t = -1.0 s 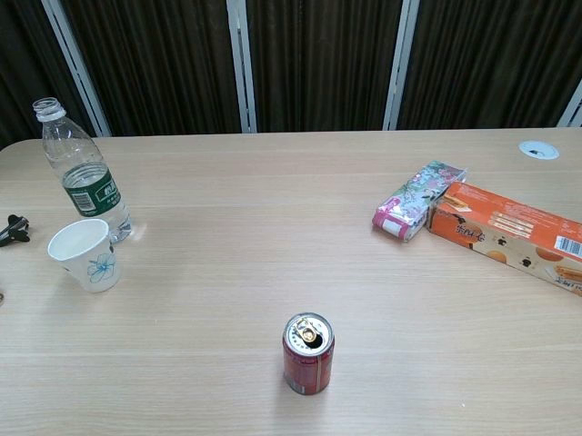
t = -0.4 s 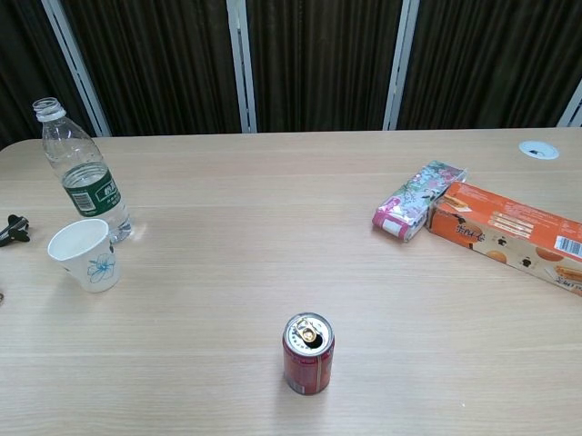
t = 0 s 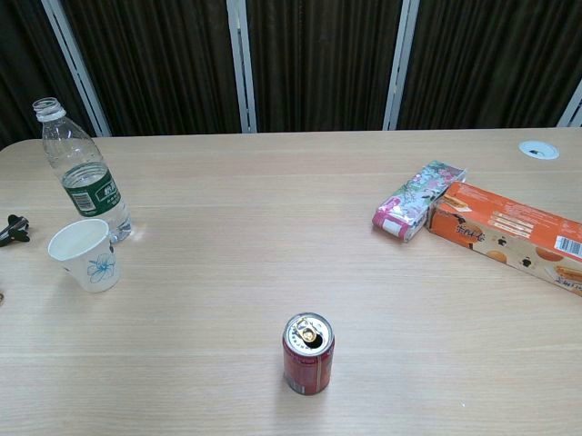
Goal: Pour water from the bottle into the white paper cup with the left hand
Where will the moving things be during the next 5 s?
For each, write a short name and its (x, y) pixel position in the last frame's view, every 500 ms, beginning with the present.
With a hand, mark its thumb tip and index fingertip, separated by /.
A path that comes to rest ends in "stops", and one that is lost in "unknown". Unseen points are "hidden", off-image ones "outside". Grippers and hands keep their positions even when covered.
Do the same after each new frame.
clear water bottle with green label: (88, 179) (88, 179) (88, 179) (91, 177) (97, 169) (83, 148) (31, 138) (0, 173) (0, 198) stops
left robot hand: outside (59, 187)/(40, 134) (95, 193)/(75, 138) (117, 185)/(109, 138) (128, 179)/(128, 146) (111, 155)/(113, 142) (54, 155)/(57, 137) (0, 196)/(10, 174) (0, 223)/(18, 191) (0, 229)/(30, 183) (0, 228)/(36, 183)

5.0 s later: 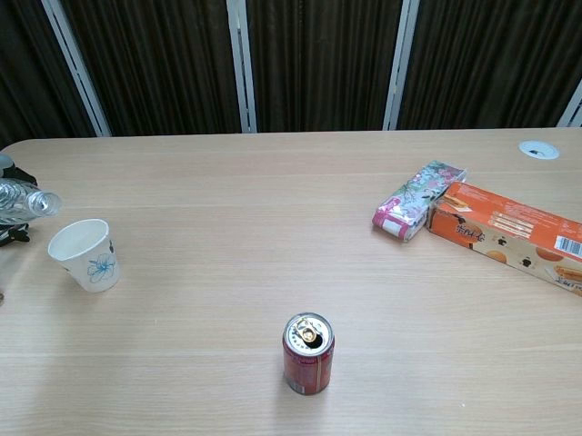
clear water bottle with green label: (0, 200) (0, 197) (0, 195) (0, 195) (0, 194) (5, 153) (38, 126) (52, 155) (62, 174) (59, 183) (42, 184)
left robot hand: (0, 228)/(36, 183) (0, 226)/(36, 180) (0, 224)/(37, 178) (0, 224)/(38, 178) (0, 223)/(39, 177) (34, 170)/(40, 148) (68, 129)/(69, 116) (85, 161)/(84, 148) (99, 185)/(88, 159) (73, 179)/(60, 132) (6, 168)/(0, 125)

